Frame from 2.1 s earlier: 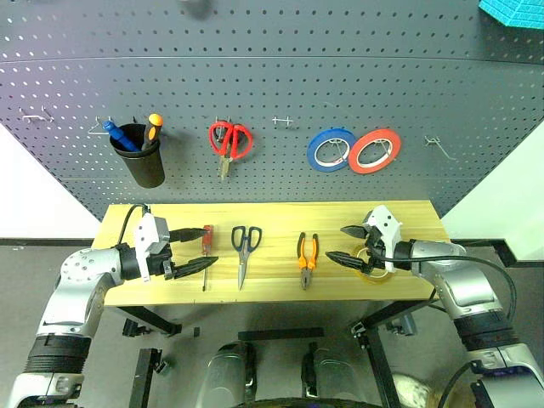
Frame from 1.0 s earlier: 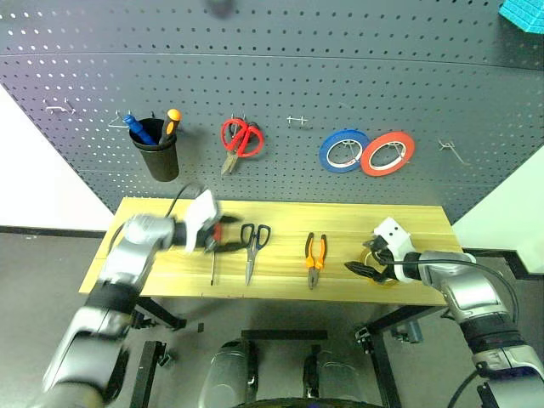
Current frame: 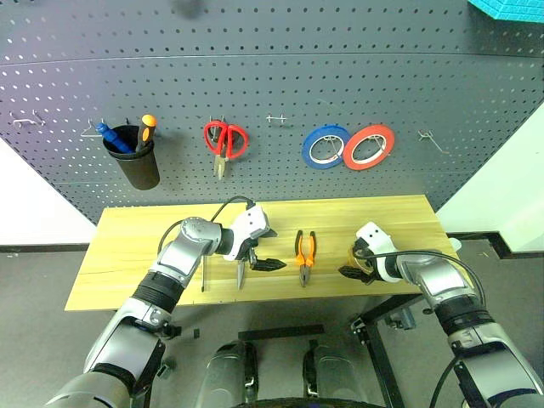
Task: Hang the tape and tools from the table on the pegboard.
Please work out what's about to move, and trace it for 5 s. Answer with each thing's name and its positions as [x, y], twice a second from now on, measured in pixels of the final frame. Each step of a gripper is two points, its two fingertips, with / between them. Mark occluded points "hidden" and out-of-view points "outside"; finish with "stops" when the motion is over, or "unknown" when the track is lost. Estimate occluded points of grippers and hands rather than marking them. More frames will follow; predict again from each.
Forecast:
yellow tape roll: [371, 258] [371, 257] [376, 243] [420, 192] [460, 137] [435, 131] [420, 143] [417, 142] [423, 136] [431, 130] [430, 127]
orange-handled pliers: [305, 257] [304, 256] [303, 255] [304, 254] [303, 254] [301, 254] [303, 254] [303, 254] [303, 251] [301, 247] [299, 244]
blue-handled scissors: [243, 251] [242, 250] [241, 250] [241, 249] [240, 249] [238, 250] [240, 249] [241, 249] [239, 246] [238, 241] [237, 241]
red-handled screwdriver: [204, 252] [203, 253] [201, 253] [202, 252] [201, 252] [199, 253] [201, 252] [201, 252] [199, 249] [198, 245] [197, 244]
left gripper: [277, 235]/[286, 265] [280, 231]/[289, 262] [276, 221]/[285, 253] [275, 195]/[284, 229] [277, 175]/[286, 210] [270, 173]/[282, 207] [253, 184]/[266, 216] [225, 211]/[235, 243] [214, 227]/[220, 261] [213, 233]/[219, 267] [211, 239]/[218, 273]
right gripper: [354, 248]/[338, 270] [347, 249]/[340, 266] [360, 245]/[356, 253] [401, 201]/[394, 206] [433, 144]/[426, 149] [417, 129]/[402, 139] [387, 165]/[359, 180] [338, 208]/[315, 223] [318, 220]/[297, 235] [311, 234]/[288, 245] [300, 232]/[287, 241]

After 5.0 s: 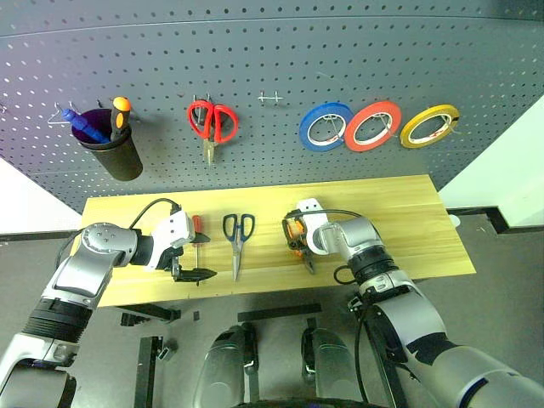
yellow tape roll: [429, 127] [431, 127] [430, 128] [428, 130] [426, 132] [422, 134] [420, 140] [419, 141] [418, 143] [420, 145] [423, 144]
orange-handled pliers: [298, 244] [300, 205] [302, 158] [297, 77] [285, 40] [274, 37] [265, 65] [268, 85] [275, 112] [278, 113] [281, 111]
left gripper: [211, 240]/[218, 273] [207, 218]/[214, 252] [201, 191]/[210, 226] [186, 141]/[205, 171] [183, 129]/[205, 157] [177, 121]/[200, 150] [168, 107]/[190, 133] [167, 111]/[191, 137] [174, 143]/[201, 164] [205, 212]/[231, 223] [221, 251]/[248, 258]
right gripper: [299, 231]/[287, 241] [302, 199]/[289, 208] [307, 159]/[290, 168] [299, 80]/[281, 84] [287, 41]/[267, 43] [276, 37]/[256, 39] [268, 68]/[250, 70] [275, 67]/[251, 73] [298, 80]/[265, 99] [307, 188]/[292, 219] [293, 191]/[286, 225]

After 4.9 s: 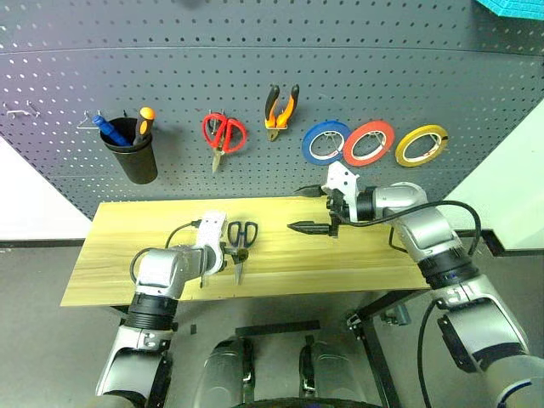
yellow tape roll: [422, 145] [428, 142] [431, 139] [433, 139] [435, 137] [440, 136] [444, 138] [442, 140] [441, 143] stops
orange-handled pliers: [280, 112] [283, 108] [283, 104] [284, 104] [284, 103] [285, 101] [289, 103] [291, 105] stops
blue-handled scissors: [241, 247] [244, 244] [245, 242] [242, 242] [243, 242] [242, 211] [231, 159] [216, 153] [221, 151] [236, 143] [236, 142]
left gripper: [220, 247]/[247, 254] [223, 263]/[248, 268] [233, 256]/[258, 258] [235, 254]/[243, 255] [234, 253]/[241, 255] [230, 224]/[236, 230] [219, 178]/[226, 184] [207, 173]/[215, 177] [211, 172]/[218, 177] [225, 161]/[232, 166] [210, 146]/[235, 160]
right gripper: [294, 191]/[286, 225] [292, 190]/[286, 224] [295, 190]/[289, 223] [298, 193]/[292, 224] [307, 182]/[299, 213] [321, 140]/[310, 171] [334, 96]/[322, 129] [332, 104]/[321, 138] [334, 109]/[320, 142] stops

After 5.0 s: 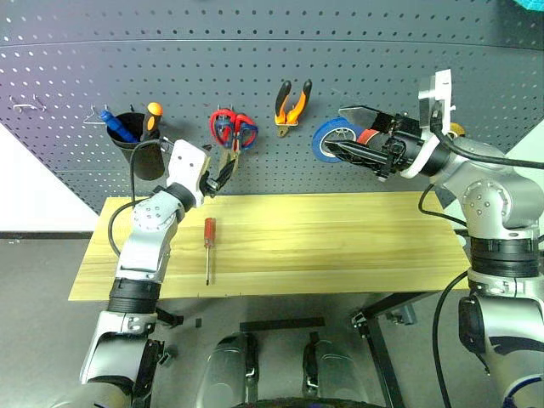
yellow tape roll: [439, 143] [438, 144] [439, 145] [437, 143] [436, 143] [434, 141] [446, 144] [461, 155] [466, 161] [463, 161] [461, 161]
orange-handled pliers: [290, 108] [292, 109] [293, 108] [290, 107] [289, 107] [285, 106] [295, 107] [312, 113] [318, 117] stops
blue-handled scissors: [236, 142] [231, 143] [235, 142] [234, 143] [229, 141] [226, 141] [235, 141] [251, 142] [260, 145] [258, 145] [254, 145]
red-handled screwdriver: [209, 245] [210, 245] [210, 245] [208, 244] [205, 244] [190, 234] [173, 186] [126, 82] [128, 54] [145, 65] [174, 131]
left gripper: [210, 146]/[235, 160] [183, 198]/[209, 207] [182, 229]/[211, 231] [195, 231]/[221, 232] [196, 231]/[212, 231] [184, 219]/[196, 220] [167, 176]/[183, 180] [109, 61]/[136, 63] [116, 44]/[137, 44] [133, 53]/[153, 54] [138, 76]/[183, 90]
right gripper: [338, 110]/[324, 142] [315, 155]/[303, 182] [288, 183]/[277, 208] [284, 189]/[277, 220] [288, 189]/[281, 219] [297, 166]/[287, 197] [314, 111]/[307, 145] [313, 100]/[306, 134] [309, 98]/[300, 130] [314, 102]/[303, 132] [320, 105]/[308, 134]

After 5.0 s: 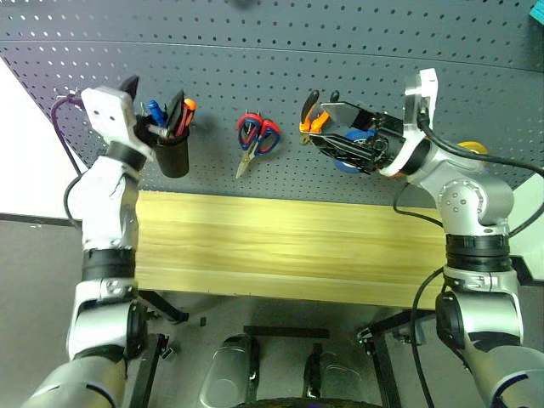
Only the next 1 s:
yellow tape roll: [461, 161] [452, 160] [443, 158]
orange-handled pliers: [315, 117] [310, 118] [302, 120]
blue-handled scissors: [254, 145] [249, 146] [243, 149]
left gripper: [138, 76]/[183, 90] [199, 190]/[219, 219] [212, 219]/[226, 249]
right gripper: [320, 105]/[308, 134] [327, 176]/[316, 205] [329, 203]/[319, 232]

